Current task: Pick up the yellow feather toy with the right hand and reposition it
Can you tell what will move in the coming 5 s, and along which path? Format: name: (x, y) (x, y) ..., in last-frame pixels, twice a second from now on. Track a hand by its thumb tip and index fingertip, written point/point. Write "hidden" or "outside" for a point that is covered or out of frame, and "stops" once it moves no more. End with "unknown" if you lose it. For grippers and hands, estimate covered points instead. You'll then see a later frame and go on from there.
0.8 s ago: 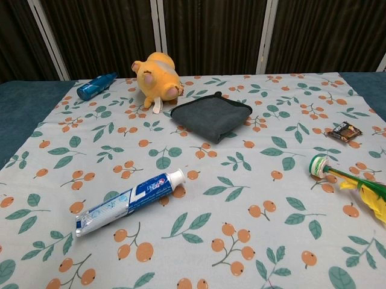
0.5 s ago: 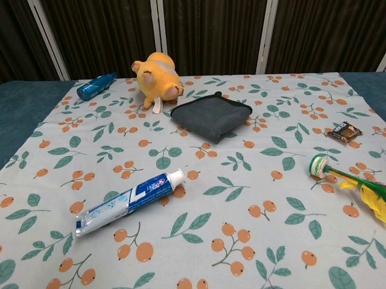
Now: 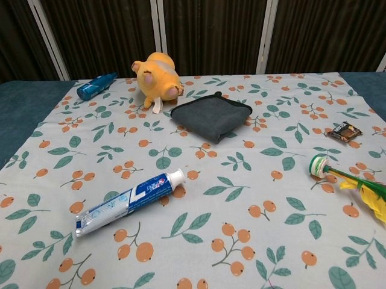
yellow feather shuttlecock toy: (355, 185) (355, 185) (355, 185) (355, 185) (356, 184) (356, 184) (355, 186) (353, 180) (361, 162) (368, 163) (372, 165)
black right robot hand: outside outside (385, 202)/(364, 157) (381, 209)/(363, 165) (382, 203)/(376, 172) (385, 198)/(384, 180) (385, 197)/(385, 185) (385, 182)/(383, 172) outside outside outside

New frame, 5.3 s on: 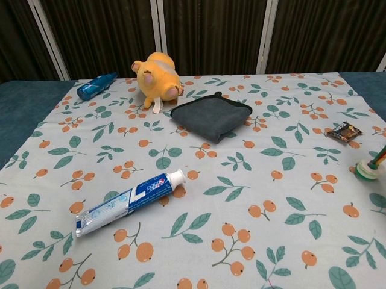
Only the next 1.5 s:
black right robot hand: outside (385, 125)/(378, 95) (385, 114)/(365, 79) outside

